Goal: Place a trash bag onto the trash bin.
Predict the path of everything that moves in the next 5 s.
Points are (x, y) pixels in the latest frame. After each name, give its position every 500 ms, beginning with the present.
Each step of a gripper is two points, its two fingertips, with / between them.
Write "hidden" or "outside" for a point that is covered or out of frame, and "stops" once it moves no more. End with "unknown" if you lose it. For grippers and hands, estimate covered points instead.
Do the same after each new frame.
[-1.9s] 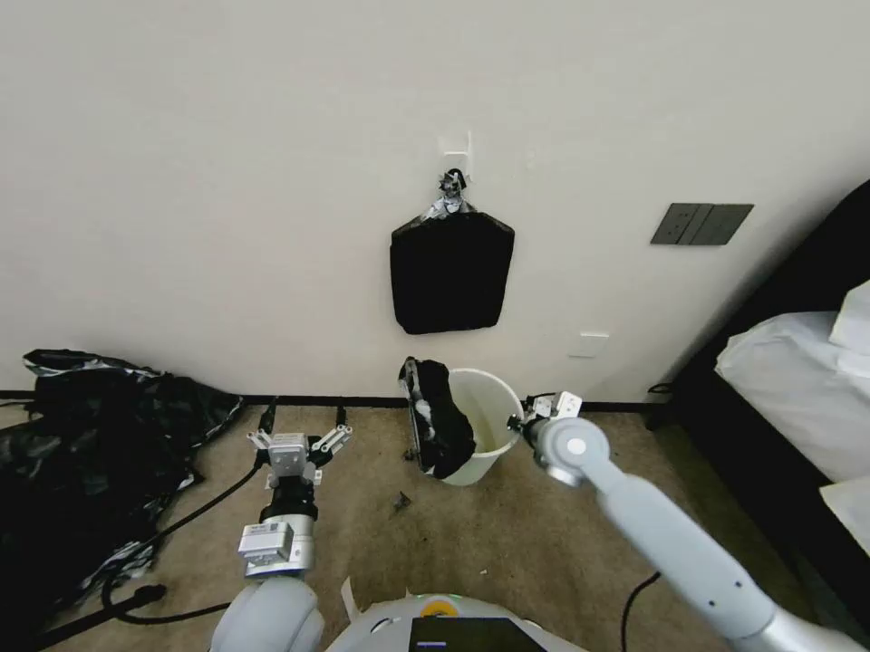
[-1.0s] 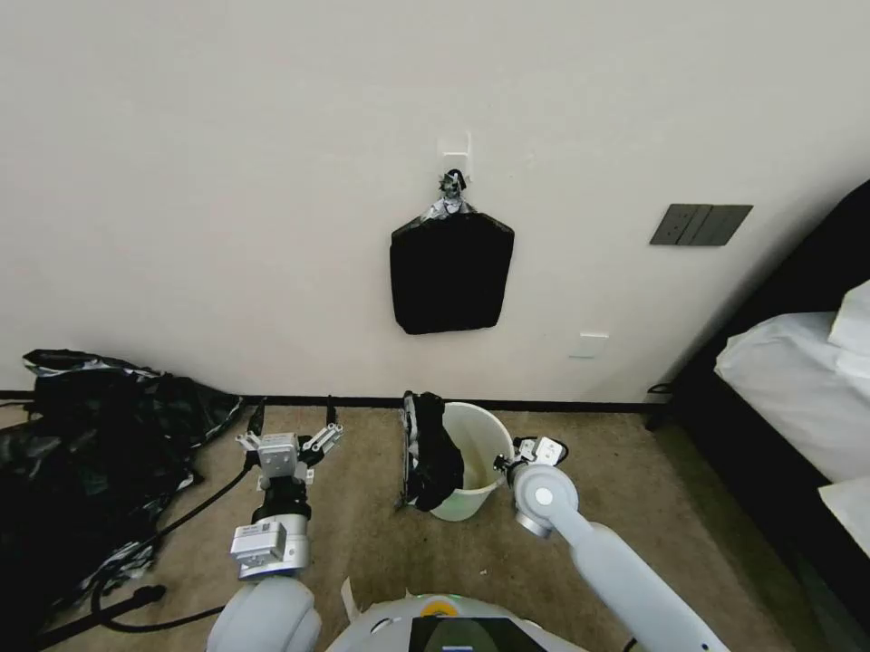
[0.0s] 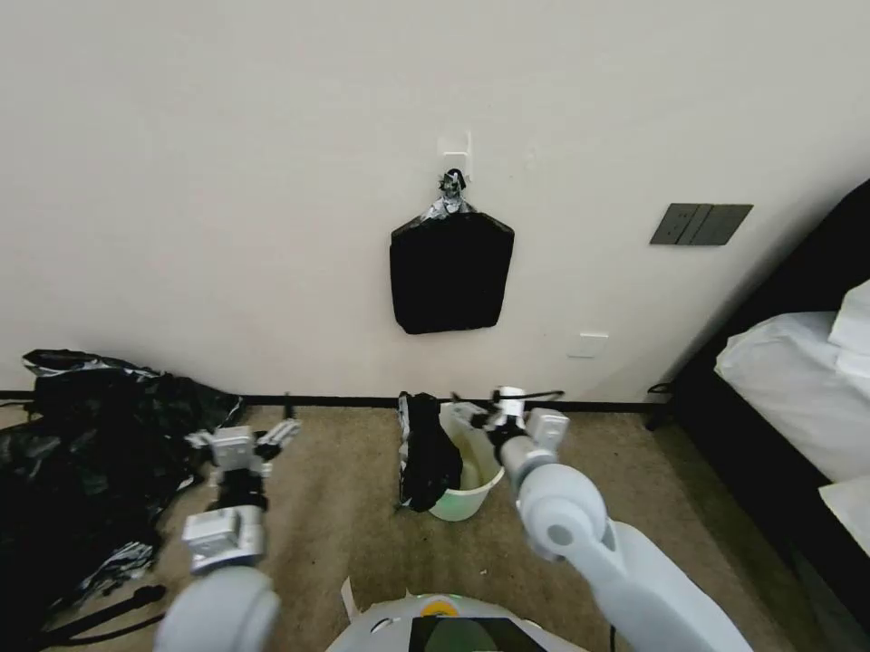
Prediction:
robot's left gripper: (210, 401)/(281, 393) (193, 408)/(264, 401) (222, 401)/(289, 396) (231, 395)/(297, 390) (239, 396)/(303, 392) (243, 396)/(305, 392) (250, 394)/(311, 390) (253, 393)/(313, 389) (269, 393)/(326, 390) (299, 407)/(351, 407) (344, 419)/(388, 426)
robot's right gripper: (489, 399)/(447, 394) (416, 423)/(373, 441) (421, 426)/(387, 446) (435, 419)/(421, 426) (446, 401)/(435, 405) (419, 416)/(386, 433) (438, 429)/(400, 450) (457, 423)/(420, 443) (454, 418)/(434, 428) (443, 425)/(443, 425) (460, 424)/(460, 424)

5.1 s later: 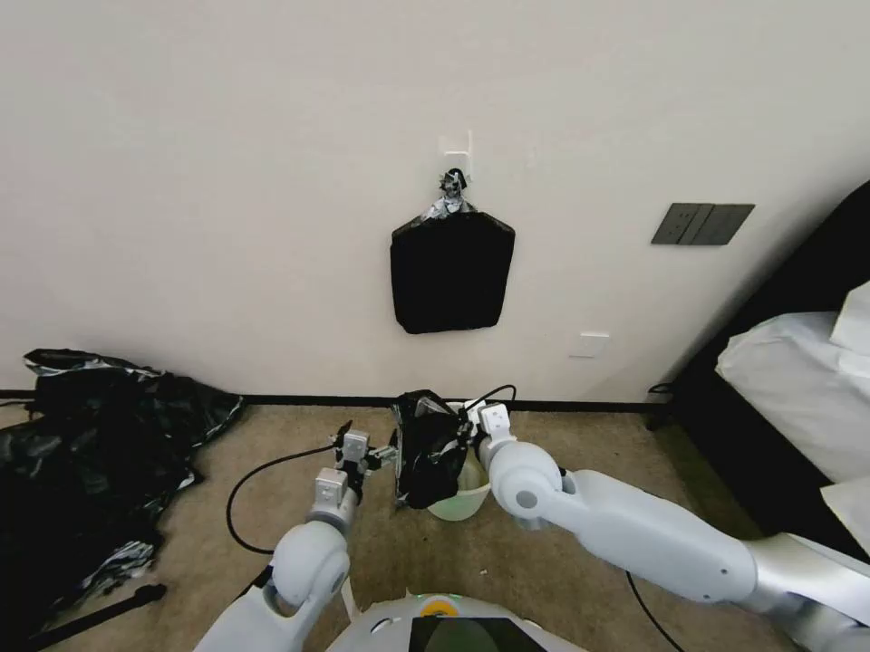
pale green trash bin: (455, 459) (455, 459) (455, 459) (455, 459) (455, 459) (457, 459) (459, 456) (459, 445) (450, 425) (444, 423) (436, 418)
black trash bag: (430, 448) (432, 447) (434, 447) (436, 447) (437, 448) (440, 448) (443, 447) (445, 440) (447, 420) (450, 409) (443, 409)
robot's left gripper: (351, 421)/(395, 429) (380, 425)/(421, 433) (396, 428)/(435, 434) (400, 434)/(438, 436) (405, 438)/(442, 438) (410, 441)/(442, 440) (422, 443)/(433, 443) (422, 433)/(422, 433) (402, 413)/(403, 412) (393, 412)/(394, 411) (392, 408)/(393, 408)
robot's right gripper: (463, 421)/(463, 421) (478, 417)/(477, 417) (473, 419)/(473, 419) (476, 419)/(475, 419) (475, 423)/(475, 423) (477, 424)/(477, 424) (482, 423)/(481, 423) (488, 421)/(488, 421) (503, 386)/(503, 386) (530, 365)/(530, 365) (516, 384)/(502, 384)

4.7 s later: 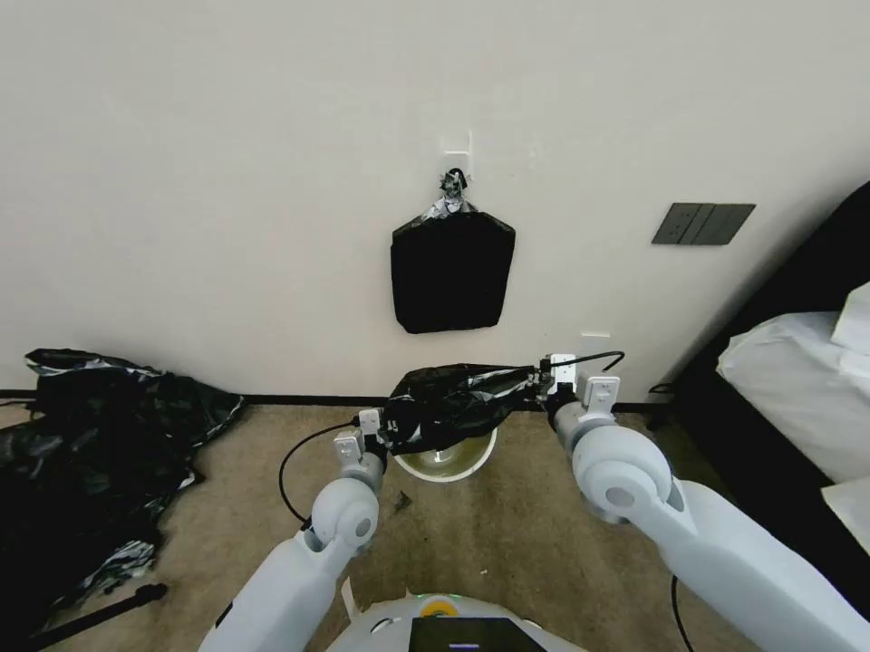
pale green trash bin: (443, 424) (432, 415) (428, 412) (429, 411) (430, 410) (430, 413) (438, 433) (436, 424) (434, 414) (427, 399) (424, 399)
black trash bag: (451, 407) (438, 410) (432, 409) (432, 408) (432, 407) (434, 412) (444, 407) (443, 406) (441, 404) (434, 393) (429, 393)
robot's left gripper: (393, 411)/(394, 411) (386, 405)/(387, 405) (382, 400)/(383, 400) (380, 390)/(380, 390) (382, 384)/(382, 385) (383, 386)/(384, 386) (395, 398)/(396, 398) (403, 393)/(404, 393) (390, 382)/(391, 382) (380, 378)/(380, 378) (376, 383)/(376, 383)
robot's right gripper: (528, 368)/(528, 368) (519, 385)/(494, 388) (502, 348)/(455, 378) (467, 377)/(438, 409) (458, 389)/(449, 400) (449, 379)/(449, 379) (458, 334)/(458, 334) (480, 340)/(478, 342) (491, 357)/(489, 358) (489, 360)/(487, 361) (520, 313)/(492, 323)

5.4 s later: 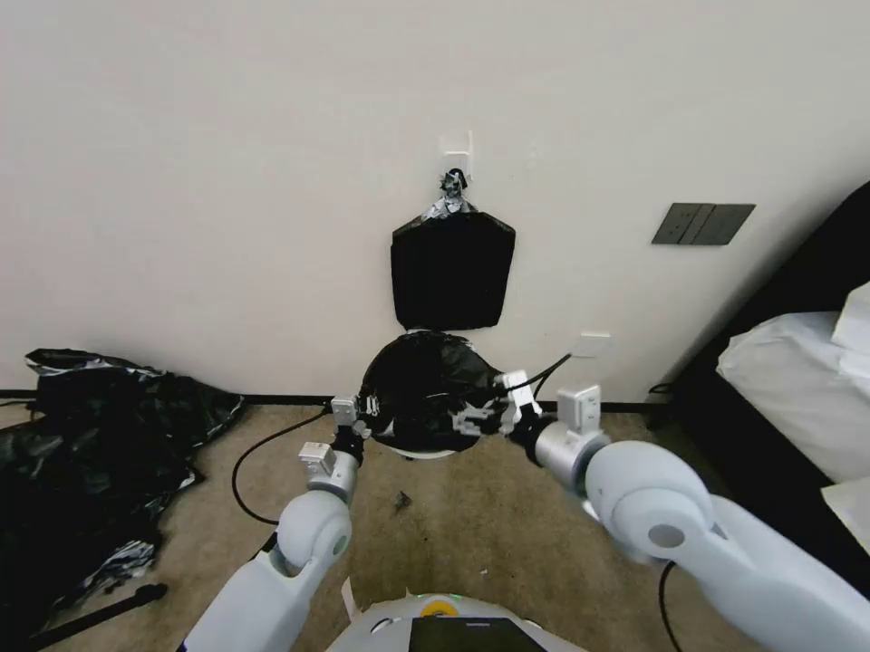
pale green trash bin: (426, 397) (424, 393) (423, 388) (418, 383) (415, 374) (413, 375) (412, 374) (411, 372) (423, 379) (427, 377) (426, 370)
black trash bag: (431, 391) (432, 388) (431, 384) (419, 380) (416, 374) (415, 376) (413, 375) (411, 374) (423, 383) (426, 380) (424, 372)
robot's left gripper: (375, 376)/(376, 376) (373, 368)/(374, 368) (374, 364)/(375, 364) (365, 366)/(366, 365) (368, 366)/(369, 366) (365, 368)/(365, 368) (366, 366)/(366, 365) (363, 363)/(364, 363) (375, 358)/(375, 358) stops
robot's right gripper: (489, 388)/(444, 401) (473, 403)/(444, 411) (463, 404)/(460, 405) (453, 428)/(453, 428) (461, 422)/(461, 422) (464, 427)/(464, 427) (454, 429)/(452, 430) (460, 393)/(436, 409) (428, 401)/(392, 431) (422, 421)/(387, 456) (424, 447)/(390, 488)

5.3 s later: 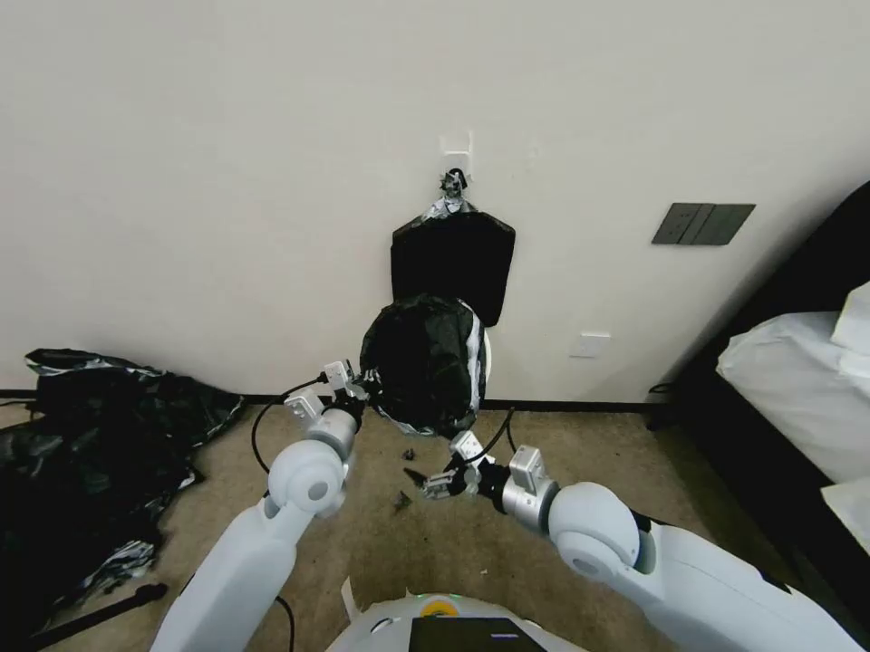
pale green trash bin: (426, 365) (420, 365) (418, 363) (420, 361) (423, 359) (426, 360) (431, 361) (427, 365) (424, 369) (425, 379) (435, 398)
black trash bag: (423, 367) (418, 368) (415, 367) (417, 364) (419, 361) (425, 361) (431, 363) (427, 366) (424, 369) (425, 379) (435, 398)
robot's left gripper: (378, 359)/(379, 359) (380, 364)/(381, 364) (374, 365)/(374, 365) (379, 365)/(379, 365) (379, 365)/(379, 365) (377, 372)/(377, 371) (386, 374)/(386, 373) (390, 372)/(390, 371) (389, 372)/(389, 372) (371, 376)/(371, 376) (386, 395)/(387, 395)
robot's right gripper: (438, 435)/(404, 472) (470, 409)/(434, 435) (495, 421)/(458, 434) (473, 417)/(448, 418) (468, 412)/(459, 413) (485, 396)/(485, 396) (490, 397)/(490, 397) (489, 409)/(489, 409) (497, 412)/(490, 412) (533, 390)/(503, 391) (474, 372)/(435, 380)

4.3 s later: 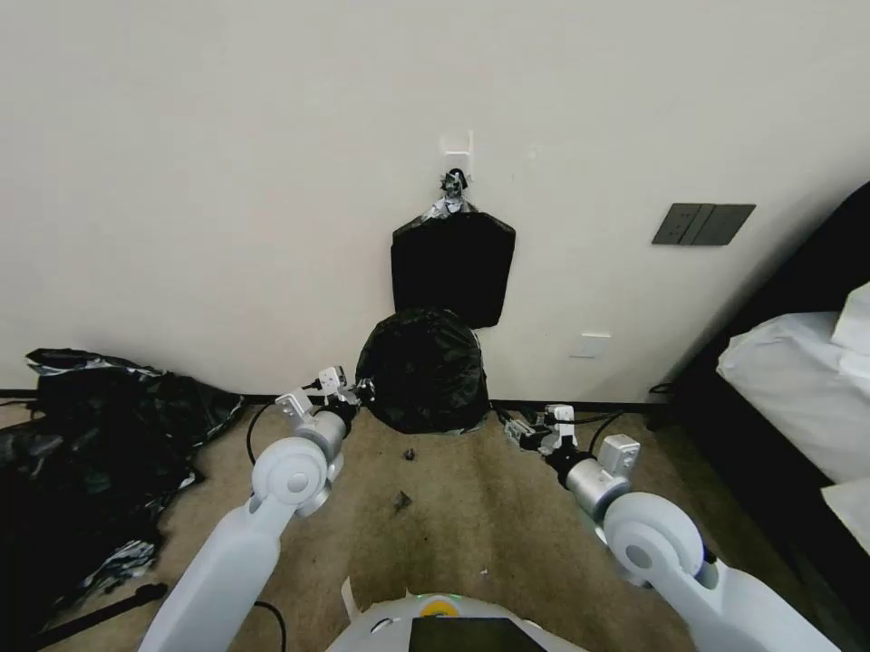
pale green trash bin: (421, 371) (431, 390) (440, 406) (447, 407) (454, 407) (458, 407) (457, 407) (457, 406) (462, 418) (470, 439) (477, 456)
black trash bag: (421, 371) (431, 390) (440, 406) (447, 407) (454, 407) (458, 407) (457, 406) (457, 405) (462, 417) (471, 436) (478, 453)
robot's left gripper: (375, 372)/(375, 372) (375, 385)/(375, 384) (397, 393)/(397, 393) (401, 387)/(401, 387) (400, 385)/(400, 385) (408, 388)/(408, 388) (412, 387)/(412, 387) (409, 388)/(409, 388) (399, 398)/(400, 398) (423, 422)/(424, 422) (431, 446)/(431, 446)
robot's right gripper: (519, 405)/(498, 407) (523, 359)/(478, 366) (450, 395)/(423, 394) (434, 395)/(431, 395) (443, 394)/(442, 394) (448, 393)/(448, 393) (452, 394)/(452, 394) (452, 393)/(452, 393) (443, 395)/(443, 395) (518, 360)/(492, 359) (553, 358)/(501, 351)

